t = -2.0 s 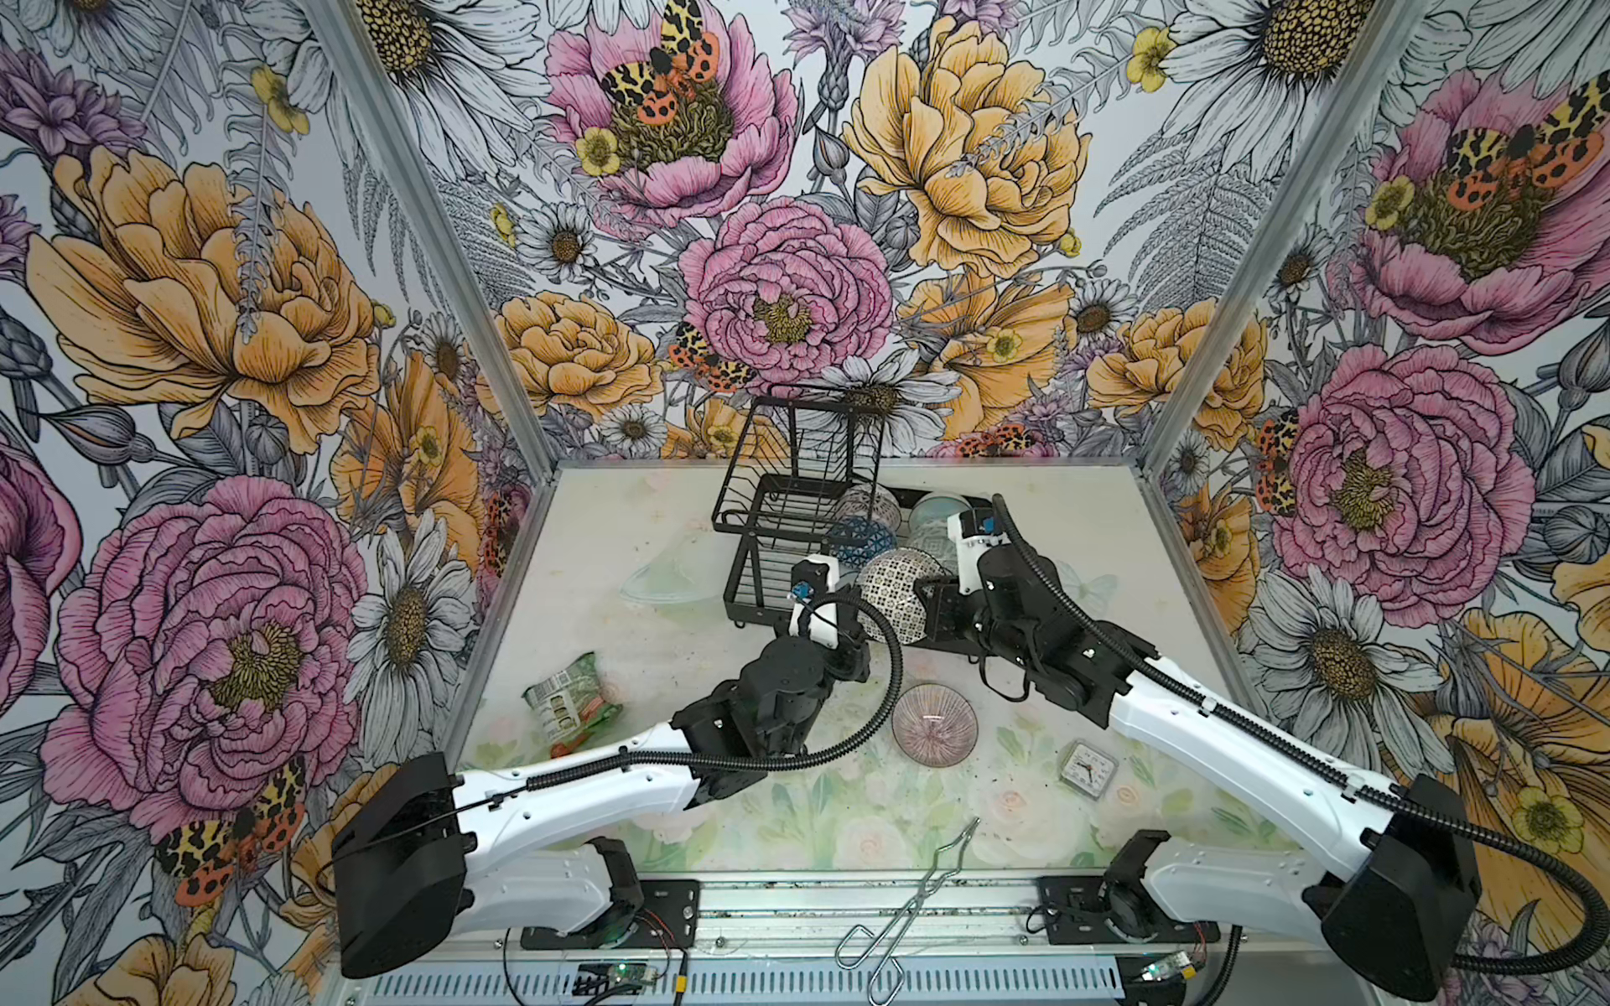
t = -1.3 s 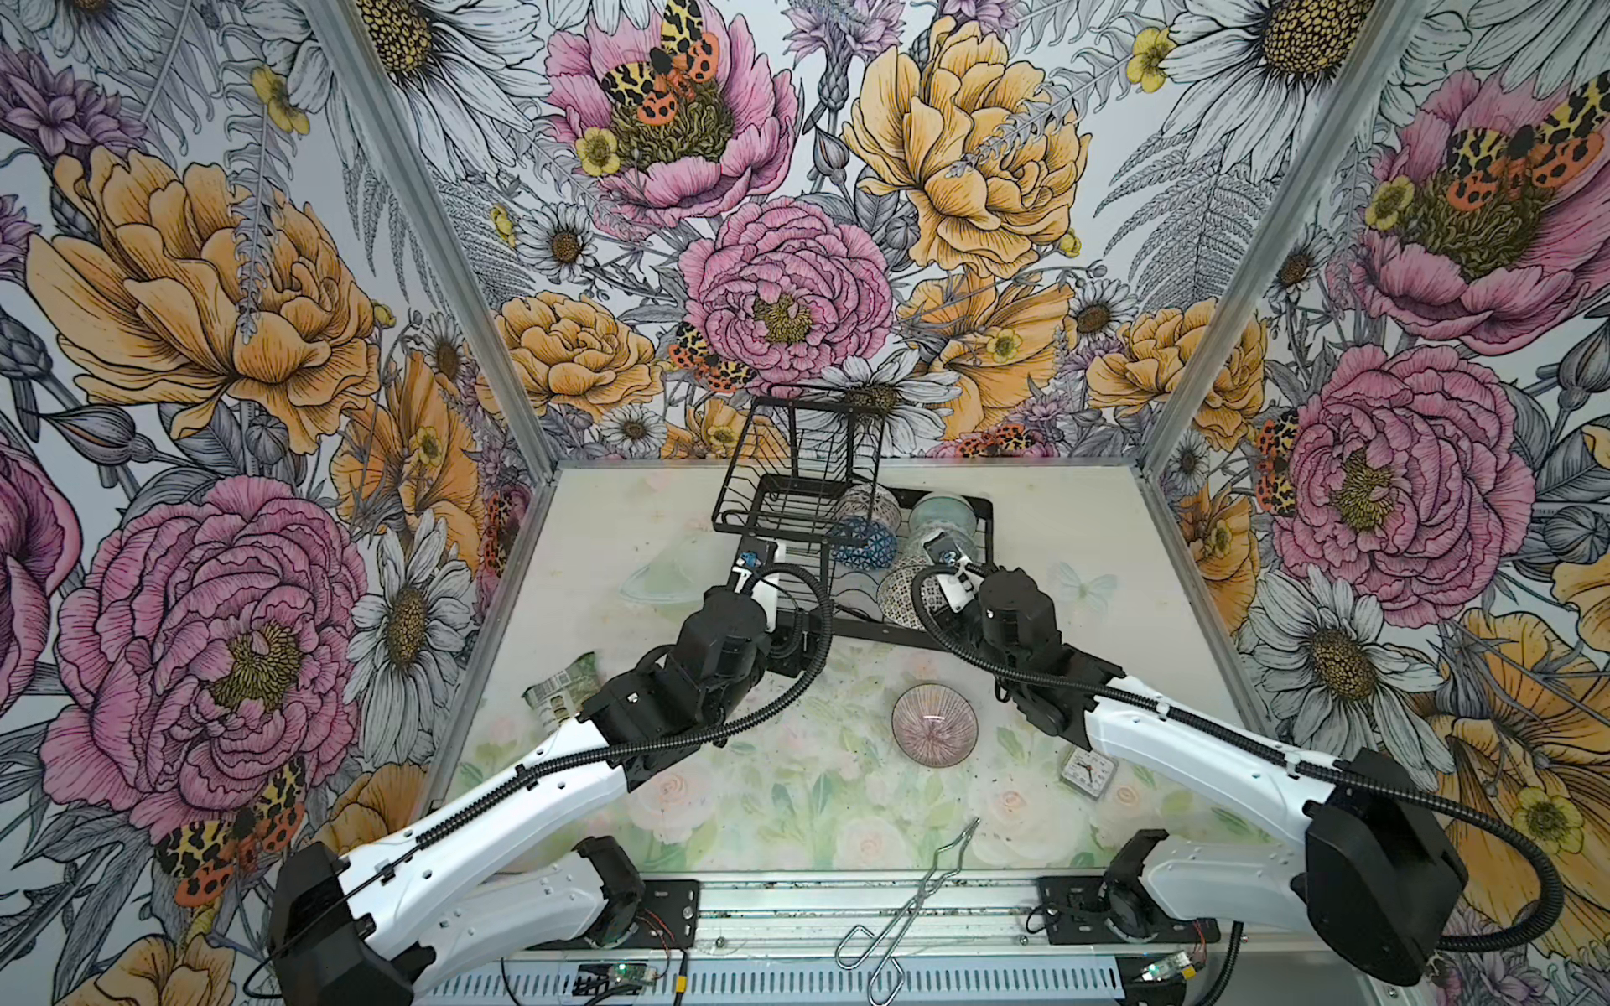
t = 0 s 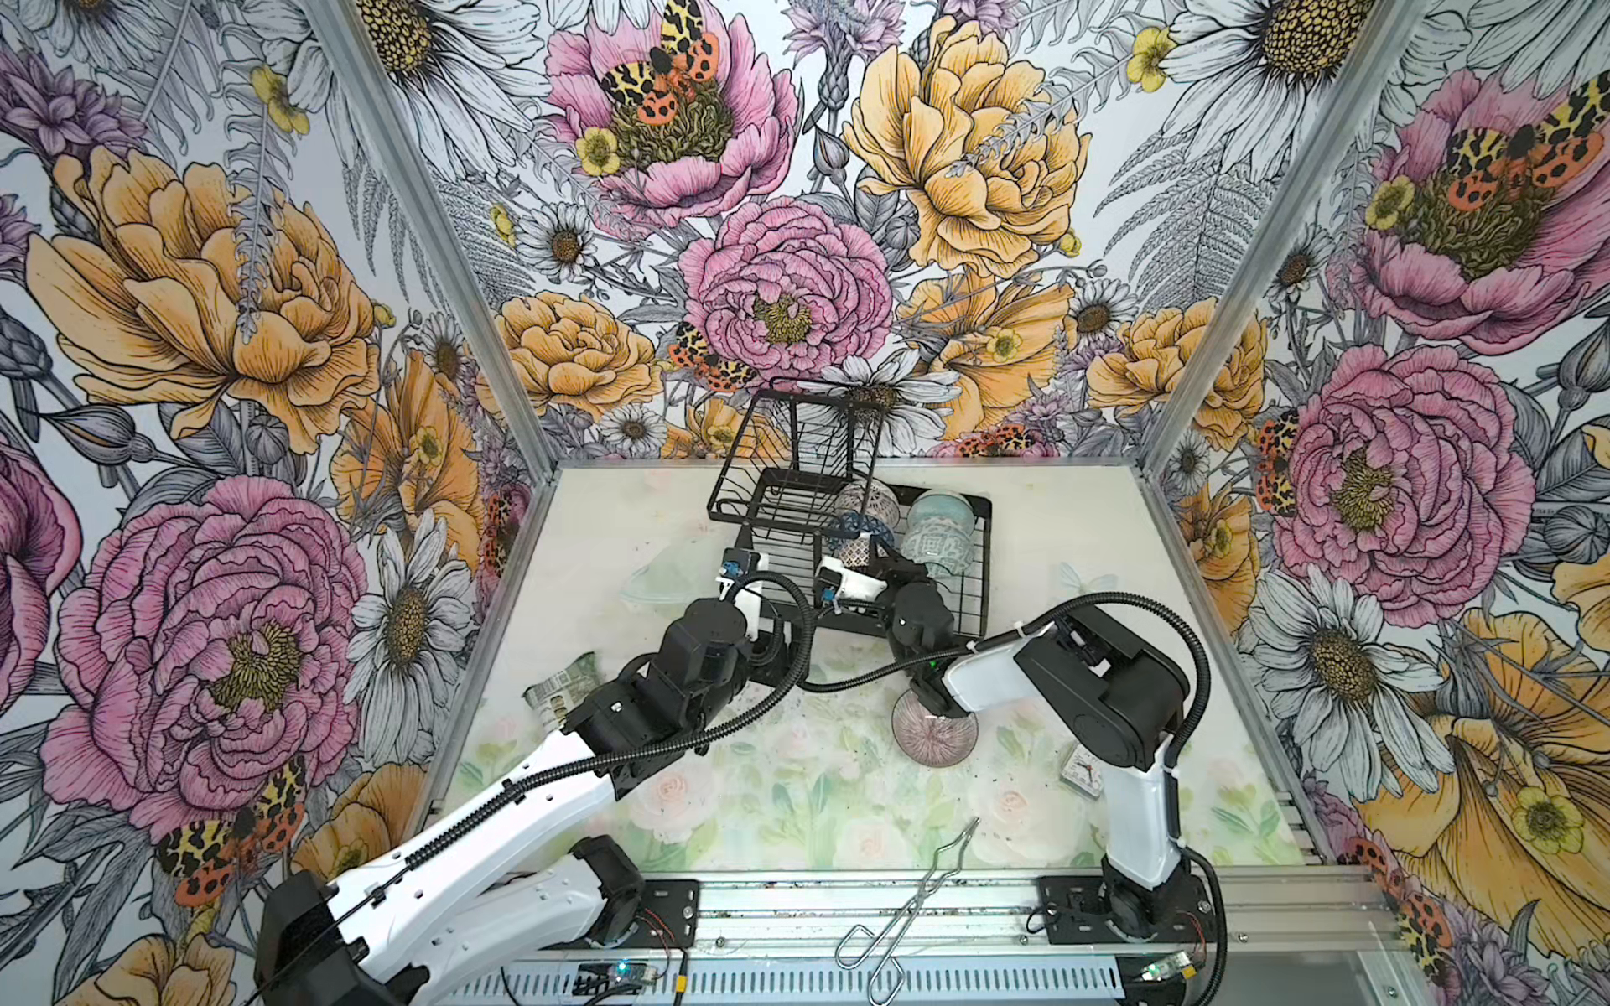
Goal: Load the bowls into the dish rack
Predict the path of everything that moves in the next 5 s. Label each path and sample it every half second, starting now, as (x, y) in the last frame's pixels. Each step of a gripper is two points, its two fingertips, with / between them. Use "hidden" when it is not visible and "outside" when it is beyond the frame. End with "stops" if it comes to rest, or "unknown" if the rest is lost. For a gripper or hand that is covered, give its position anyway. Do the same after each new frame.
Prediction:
robot's left gripper: (746, 602)/(815, 619) (744, 606)/(812, 622) (742, 608)/(810, 624) (742, 608)/(810, 623) (742, 609)/(810, 623) (742, 609)/(810, 624) (738, 613)/(805, 628) (739, 616)/(806, 631) (757, 628)/(823, 649) (802, 670)/(862, 696) (857, 700)/(911, 721)
robot's right gripper: (876, 539)/(879, 534) (899, 530)/(903, 526) (886, 521)/(890, 516) (871, 527)/(875, 522) (867, 537)/(871, 533) (875, 557)/(885, 546) (873, 556)/(907, 517) (894, 564)/(936, 520) (923, 573)/(982, 530) (945, 574)/(1010, 549) (940, 595)/(1002, 575)

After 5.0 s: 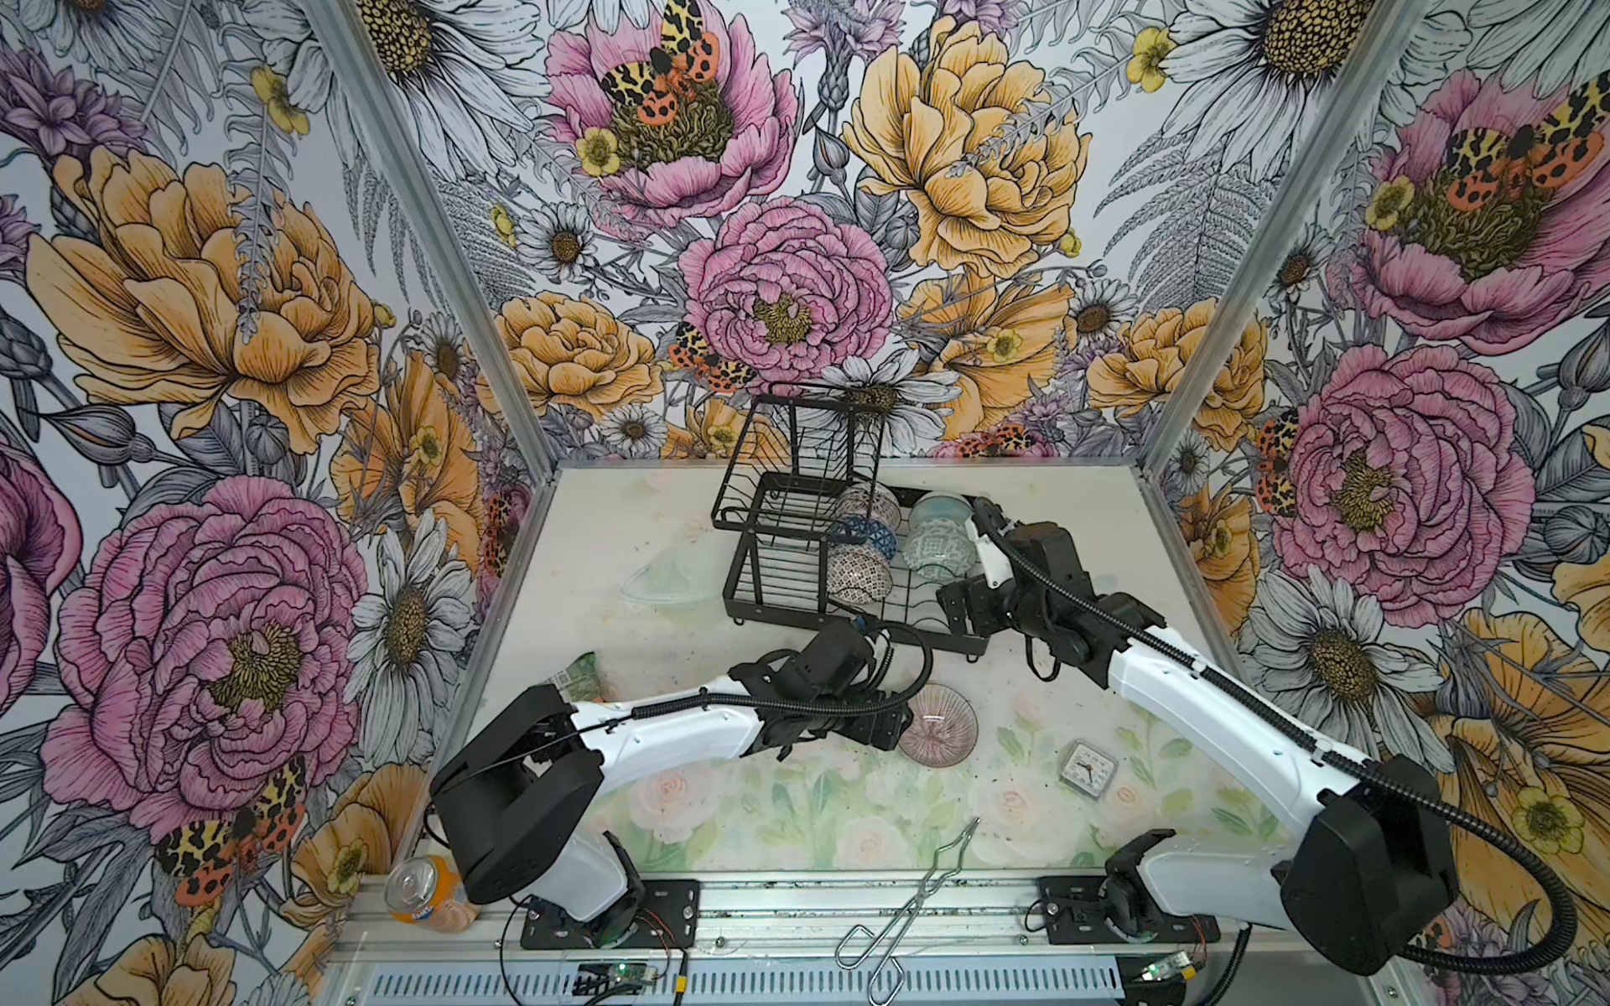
pink striped bowl: (933, 724) (934, 725) (935, 729) (928, 724) (920, 685) (923, 638) (926, 606) (928, 606) (936, 601) stops
robot's left gripper: (856, 700)/(911, 721) (898, 709)/(929, 720) (904, 713)/(916, 718) (903, 711)/(907, 713) (870, 643)/(875, 645) (875, 600)/(881, 601) (884, 590)/(890, 591) (889, 589)/(896, 591) (852, 580)/(924, 605) (800, 585)/(869, 610) (781, 594)/(848, 617)
robot's right gripper: (940, 595)/(1002, 575) (942, 593)/(1004, 574) (947, 597)/(1009, 579) (953, 597)/(1016, 579) (966, 591)/(1027, 574) (925, 628)/(977, 605) (928, 605)/(951, 600) (939, 599)/(947, 598) (948, 596)/(956, 594) (975, 568)/(984, 564) (967, 560)/(974, 554)

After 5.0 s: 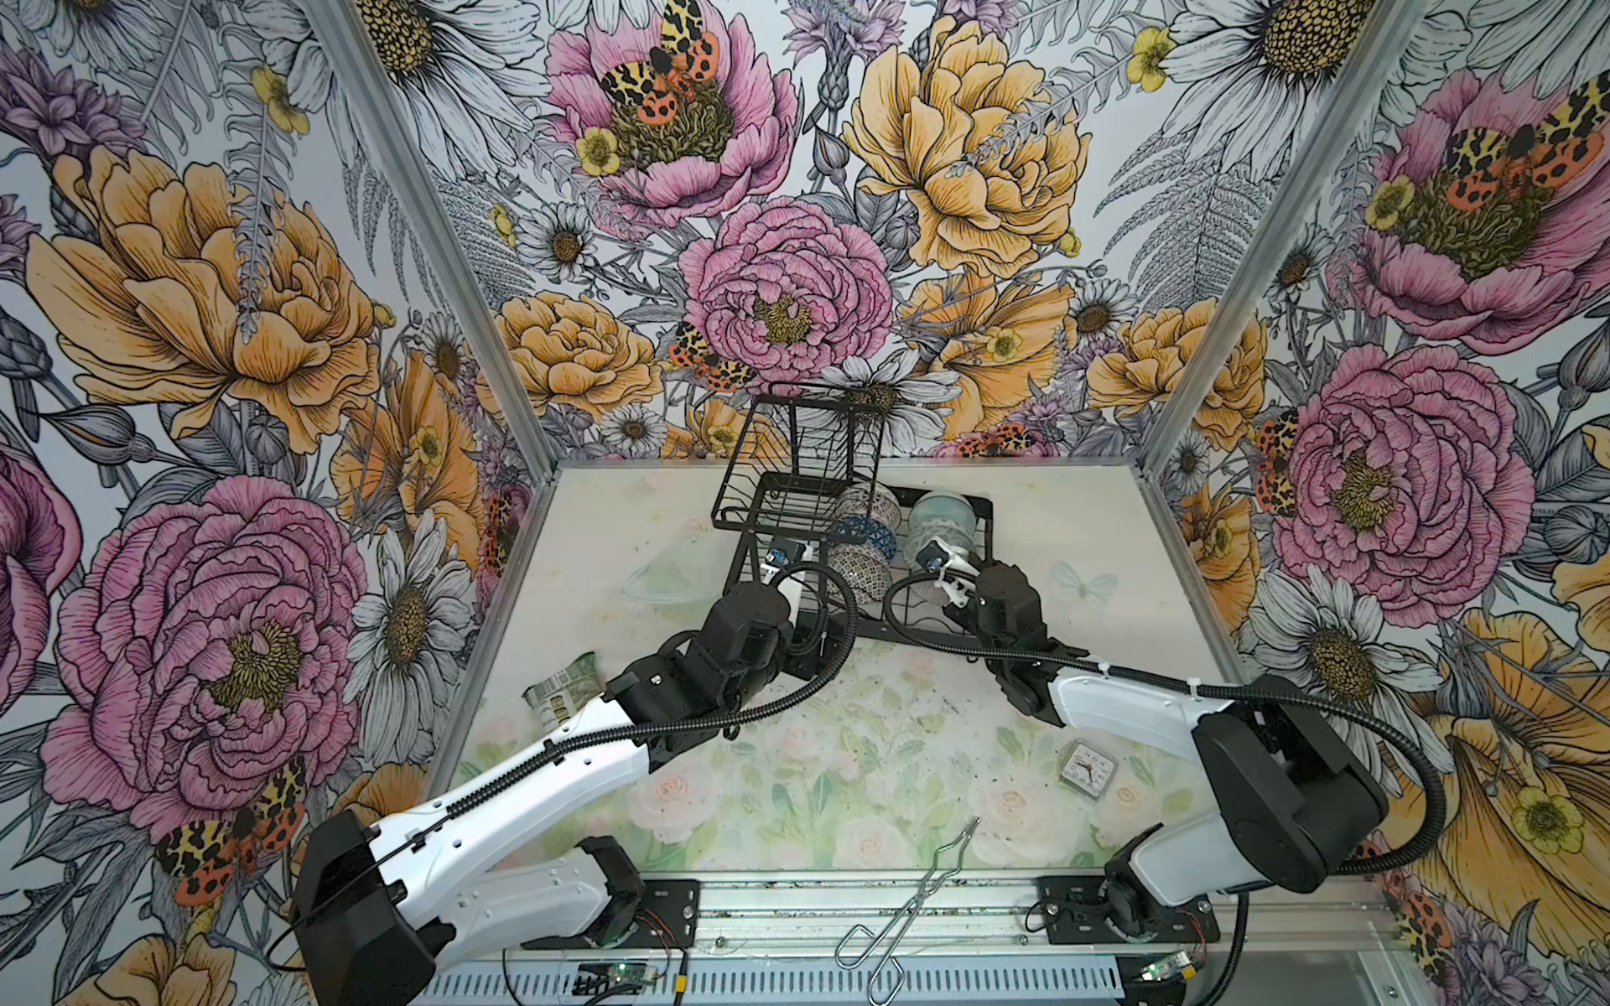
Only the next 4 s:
robot's left gripper: (781, 594)/(848, 617) (779, 597)/(846, 621) (776, 600)/(842, 623) (772, 597)/(838, 619) (768, 602)/(834, 624) (733, 585)/(802, 602) (576, 617)/(646, 601) (591, 601)/(654, 589) (609, 591)/(671, 583)
robot's right gripper: (967, 560)/(974, 554) (957, 563)/(962, 557) (950, 559)/(955, 553) (948, 572)/(954, 564) (936, 583)/(961, 552) (948, 566)/(1000, 523) (1087, 574)/(1165, 586) (1060, 592)/(1128, 603) (1062, 586)/(1129, 598)

